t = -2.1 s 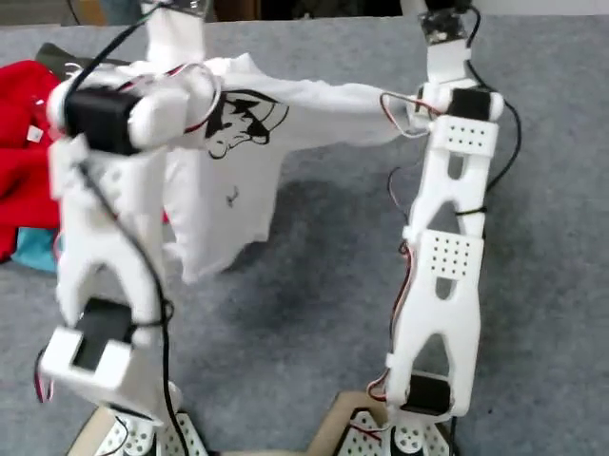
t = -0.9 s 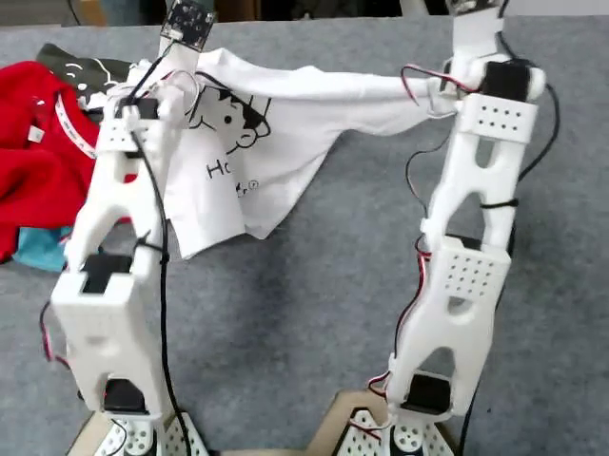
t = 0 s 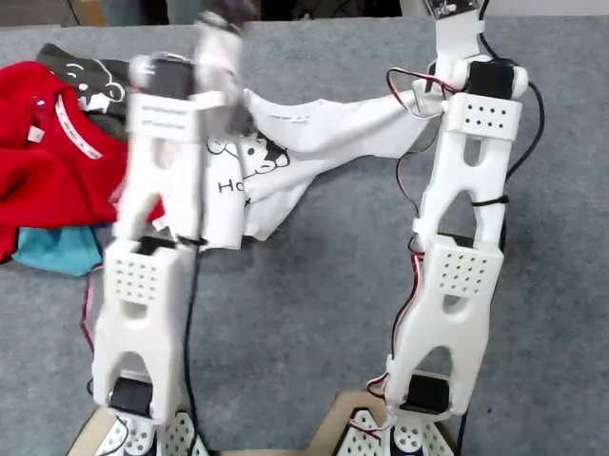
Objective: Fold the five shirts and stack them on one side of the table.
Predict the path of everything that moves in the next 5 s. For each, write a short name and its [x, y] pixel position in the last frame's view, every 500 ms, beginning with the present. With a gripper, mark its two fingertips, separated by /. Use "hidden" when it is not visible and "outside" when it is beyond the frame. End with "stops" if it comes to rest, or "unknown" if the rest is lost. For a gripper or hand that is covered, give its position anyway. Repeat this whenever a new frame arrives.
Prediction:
white shirt with bear print: [265, 153] [265, 153] [265, 153] [265, 153] [287, 176] [310, 199] [333, 221] [309, 192] [299, 177] [294, 185] [295, 215]
left gripper: [205, 138]/[245, 133] [249, 225]/[283, 236] [252, 229]/[285, 241] [261, 230]/[270, 235] [182, 226]/[192, 229] [104, 222]/[114, 224] [26, 219]/[35, 219] [91, 114]/[101, 118] [112, 105]/[121, 108] [132, 137]/[142, 139] [146, 219]/[154, 222]
right gripper: [431, 110]/[426, 106] [431, 110]/[426, 106] [431, 110]/[426, 106] [431, 110]/[426, 106] [490, 99]/[484, 97] [548, 87]/[542, 87] [607, 76]/[599, 78] [504, 5]/[495, 5] [453, 40]/[444, 40] [420, 101]/[413, 101] [423, 189]/[416, 192]

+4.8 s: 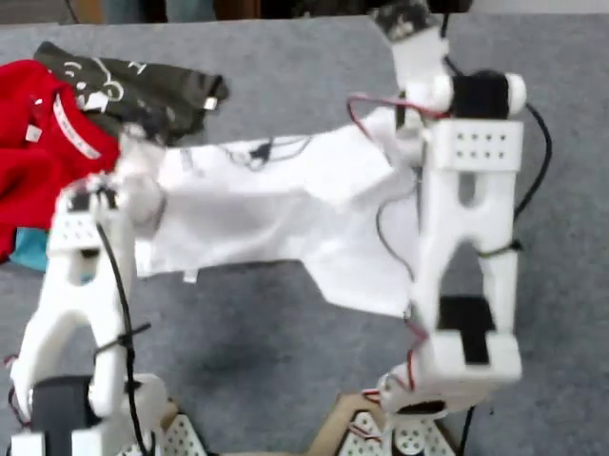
white shirt with bear print: [295, 211] [295, 220] [295, 223] [296, 225] [296, 225] [294, 224] [294, 219] stops
left gripper: [146, 193]/[154, 195] [146, 259]/[153, 262] [142, 265]/[162, 273] [138, 270]/[171, 283] [112, 219]/[142, 222] [136, 198]/[157, 194] [141, 192]/[161, 187] [128, 188]/[150, 181] [128, 201]/[144, 198] [133, 223]/[149, 221] [138, 246]/[155, 244]
right gripper: [419, 159]/[411, 161] [430, 236]/[423, 239] [430, 247]/[416, 256] [430, 258]/[409, 272] [417, 211]/[396, 219] [407, 182]/[388, 186] [412, 161]/[394, 164] [404, 143]/[385, 146] [403, 174]/[385, 178] [399, 211]/[384, 220] [395, 247]/[382, 262]

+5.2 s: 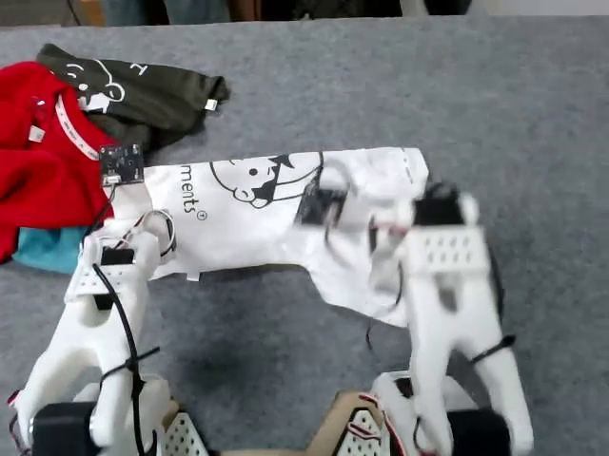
white shirt with bear print: [294, 219] [294, 219] [292, 219] [284, 214] [273, 206] [268, 203] stops
left gripper: [140, 255]/[157, 254] [140, 255]/[157, 254] [140, 256]/[158, 255] [139, 251]/[157, 249] [131, 232]/[148, 229] [137, 236]/[154, 233] [150, 283]/[169, 284] [153, 306]/[172, 308] stops
right gripper: [394, 262]/[382, 279] [380, 305]/[373, 322] [378, 297]/[375, 307] [381, 261]/[377, 267] [370, 200]/[366, 207] [367, 161]/[359, 172] [387, 146]/[375, 158] [394, 143]/[382, 156] [409, 142]/[383, 158] [422, 141]/[383, 160] [422, 141]/[383, 160]

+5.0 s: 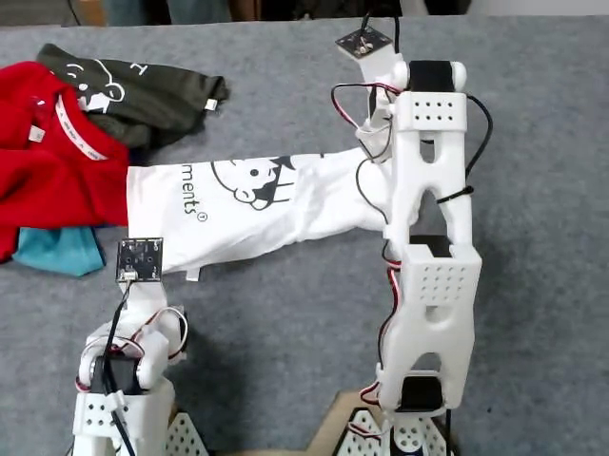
white shirt with bear print: [268, 203] [268, 203] [268, 203] [268, 203] [279, 202] [310, 201] [334, 201] [358, 201] [336, 199] [311, 196] [313, 194]
left gripper: [153, 309]/[172, 311] [153, 309]/[172, 311] [153, 309]/[172, 311] [152, 303]/[171, 305] [137, 284]/[160, 282] [112, 258]/[145, 251] [156, 235]/[192, 232] [200, 211]/[240, 212] [189, 200]/[217, 201] [175, 189]/[190, 189] [211, 180]/[220, 181]
right gripper: [422, 141]/[383, 160] [436, 144]/[389, 160] [434, 154]/[382, 168] [426, 165]/[373, 178] [423, 172]/[384, 183] [433, 171]/[422, 174] [476, 149]/[458, 148] [519, 127]/[495, 122] [553, 125]/[530, 118] [586, 125]/[565, 116] outside

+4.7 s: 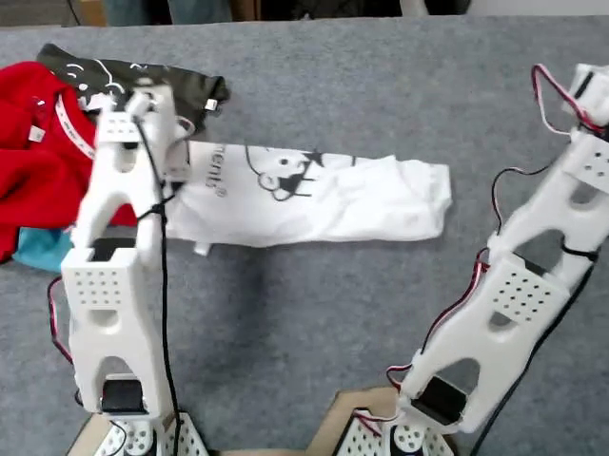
white shirt with bear print: [300, 195] [325, 193] [355, 192] [366, 192] [366, 192] [364, 193] [363, 196] [362, 199] [362, 202] stops
left gripper: [168, 183]/[177, 184] [249, 176]/[257, 178] [343, 180]/[352, 182] [389, 188]/[415, 190] [301, 150]/[336, 149] [183, 102]/[223, 95] [190, 151]/[222, 147] [197, 200]/[222, 199] [202, 228]/[223, 228] [204, 222]/[226, 222] [287, 179]/[308, 180]
right gripper: [601, 125]/[581, 115] outside outside outside outside [404, 133]/[369, 136] [411, 153]/[381, 158] [417, 173]/[393, 180] [428, 202]/[409, 208] [445, 244]/[429, 247] [457, 193]/[437, 197]

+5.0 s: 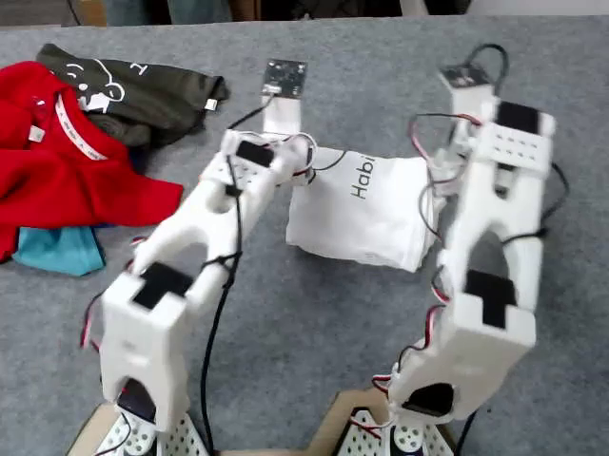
white shirt with bear print: [364, 206] [371, 198] stops
left gripper: [287, 179]/[308, 180] [289, 177]/[307, 175] [288, 171]/[308, 171] [291, 173]/[310, 174] [293, 175]/[311, 177] [296, 178]/[313, 180] [294, 180]/[311, 181] [286, 172]/[305, 175] [273, 173]/[292, 175] [262, 175]/[281, 177] [262, 175]/[281, 177]
right gripper: [457, 193]/[437, 197] [435, 172]/[418, 176] [447, 143]/[430, 145] [447, 176]/[429, 178] [447, 209]/[429, 211] [446, 241]/[428, 244] [455, 231]/[437, 233] [491, 258]/[472, 256] [458, 244]/[442, 237] [426, 226]/[412, 214] [450, 229]/[439, 217]

